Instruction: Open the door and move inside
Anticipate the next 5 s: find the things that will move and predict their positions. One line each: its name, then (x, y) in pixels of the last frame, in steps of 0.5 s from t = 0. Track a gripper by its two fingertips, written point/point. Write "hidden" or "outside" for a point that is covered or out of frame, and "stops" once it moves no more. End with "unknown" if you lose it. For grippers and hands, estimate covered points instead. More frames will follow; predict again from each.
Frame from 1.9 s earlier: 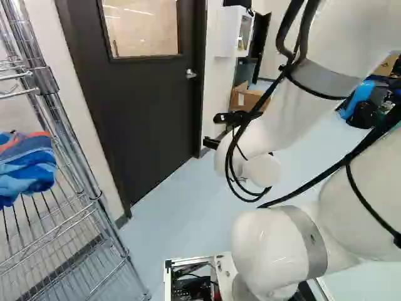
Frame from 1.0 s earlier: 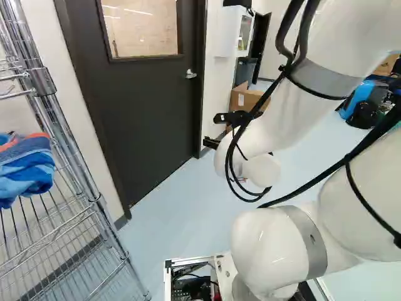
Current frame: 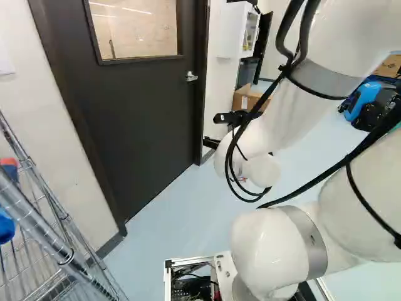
dark door with window: (133, 93) (131, 97) (134, 100) (136, 104) (135, 108) (131, 110) stops
robot's right gripper: (208, 136)/(235, 135) (208, 136)/(235, 135) (208, 136)/(235, 135) (208, 136)/(235, 135) (208, 136)/(235, 135) (208, 136)/(235, 135) (207, 134)/(234, 133) (209, 125)/(236, 124) (212, 116)/(239, 115) (212, 106)/(238, 103) (210, 98)/(235, 91)

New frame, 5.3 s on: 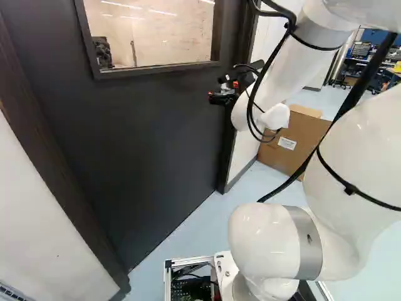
robot's right gripper: (209, 93)/(233, 84) (208, 87)/(230, 75) (206, 86)/(227, 76) (202, 89)/(221, 79) (201, 92)/(219, 83) (201, 99)/(219, 90) (200, 105)/(218, 97) (201, 108)/(219, 102) (201, 113)/(218, 107) (200, 114)/(217, 107) (197, 113)/(213, 106)

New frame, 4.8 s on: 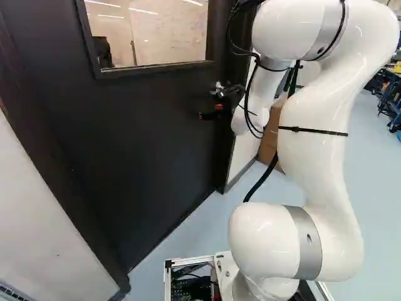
dark door with window: (128, 109) (127, 108) (124, 107) (121, 106) (118, 105) (116, 105) (116, 105) (117, 105) (114, 104) (111, 104) (108, 104)
robot's right gripper: (199, 113)/(215, 107) (193, 112)/(209, 105) (186, 112)/(200, 103) (178, 111)/(191, 102) (173, 110)/(185, 100) (174, 111)/(187, 101) (171, 114)/(184, 104) (162, 120)/(175, 108) (153, 120)/(166, 108) (145, 120)/(157, 107) (148, 120)/(160, 107)

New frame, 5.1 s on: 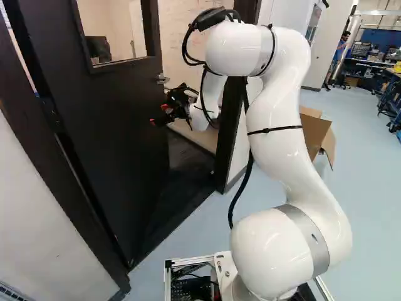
robot's right gripper: (150, 120)/(162, 107) (157, 117)/(172, 107) (163, 113)/(181, 106) (170, 112)/(191, 109) (175, 116)/(197, 114) (181, 118)/(204, 118) (184, 120)/(208, 121) stops

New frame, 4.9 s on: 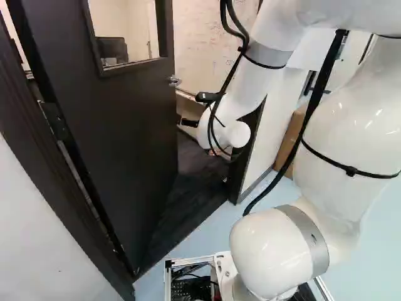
dark door with window: (113, 107) (118, 108) (123, 109) (125, 110) (125, 110) (125, 110) (125, 110) (125, 110) (123, 110) (118, 109) (112, 108)
robot's right gripper: (184, 120)/(208, 121) (184, 120)/(208, 121) (184, 120)/(208, 121) (184, 120)/(207, 121) (182, 119)/(205, 121) (176, 119)/(200, 122) (170, 120)/(195, 122) (163, 123)/(188, 121) (158, 125)/(183, 119) (151, 125)/(177, 119) (143, 126)/(169, 120)

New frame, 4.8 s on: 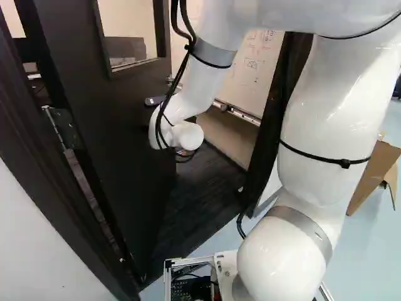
dark door with window: (115, 108) (108, 108) (100, 108) (91, 109) (80, 110) (72, 111) (68, 112) (64, 113) stops
robot's right gripper: (147, 125)/(173, 120) (135, 128)/(162, 121) (123, 130)/(151, 122) (113, 131)/(142, 122) (104, 132)/(133, 123) (95, 133)/(125, 123) (95, 133)/(125, 123) (101, 131)/(130, 122) (113, 128)/(141, 120) (124, 127)/(151, 119) (128, 126)/(155, 119)

